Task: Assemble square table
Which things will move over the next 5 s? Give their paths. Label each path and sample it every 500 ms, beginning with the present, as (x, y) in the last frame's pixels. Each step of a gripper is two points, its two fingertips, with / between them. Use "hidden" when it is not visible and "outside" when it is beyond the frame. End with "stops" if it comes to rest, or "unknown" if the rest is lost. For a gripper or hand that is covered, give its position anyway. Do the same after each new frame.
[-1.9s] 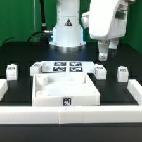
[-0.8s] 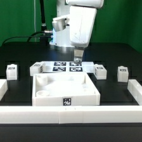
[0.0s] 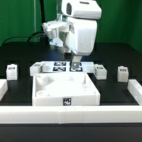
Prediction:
white square tabletop: (65, 89) (65, 89) (66, 89) (67, 90) (68, 90) (69, 90) (86, 92) (104, 94) (108, 95) stops
gripper: (73, 67)/(67, 60) (74, 71)/(67, 64) (69, 78)/(64, 70) (66, 83)/(63, 76) (65, 79)/(65, 78) (65, 79)/(65, 78) (83, 82)/(83, 81) (102, 84)/(101, 83) (104, 86)/(103, 82) (105, 84)/(101, 75) (112, 70)/(112, 63)

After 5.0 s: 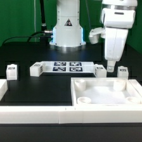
gripper: (112, 70)/(112, 63) (112, 71)/(114, 64) (108, 68)/(122, 64) (108, 67)/(127, 65) (108, 67)/(130, 67) (112, 67)/(134, 68) (113, 68)/(135, 68) (111, 69)/(133, 69) (112, 71)/(133, 71) (113, 75)/(134, 75) (113, 76)/(133, 77)

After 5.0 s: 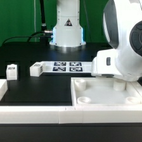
white table leg: hidden hidden (119, 59) (120, 62) (123, 62) (124, 65) (125, 69) (127, 70) (129, 71) (132, 72) (139, 76)
gripper: (113, 76)/(133, 77) (118, 76)/(128, 76) (115, 61)/(125, 60) (116, 65)/(126, 63) (118, 61)/(130, 59) (118, 63)/(130, 61) (119, 60)/(131, 58) (123, 59)/(135, 58) (124, 60)/(136, 58) (127, 60)/(138, 59) (138, 64)/outside

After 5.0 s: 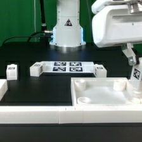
white table leg: (139, 76) (136, 79) (136, 80) (135, 83) (135, 85) stops
gripper: (138, 64)/outside (135, 67)/outside (134, 68)/outside (133, 72)/outside (132, 75)/outside (124, 76)/outside (123, 57)/outside (122, 61)/outside (124, 65)/outside (125, 71)/outside (123, 76)/outside

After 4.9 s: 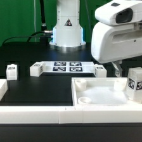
gripper: (123, 76)/outside (129, 74)/(139, 71) (129, 73)/(141, 71) (131, 72)/outside (131, 71)/outside (125, 72)/outside (128, 77)/outside (130, 79)/outside (129, 80)/outside (132, 78)/(140, 75) (130, 78)/outside

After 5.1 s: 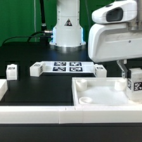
gripper: (130, 78)/outside (129, 77)/outside (130, 76)/outside (122, 76)/outside (123, 77)/outside (128, 79)/outside (133, 79)/outside (134, 78)/outside (130, 77)/outside (132, 76)/outside (127, 75)/outside

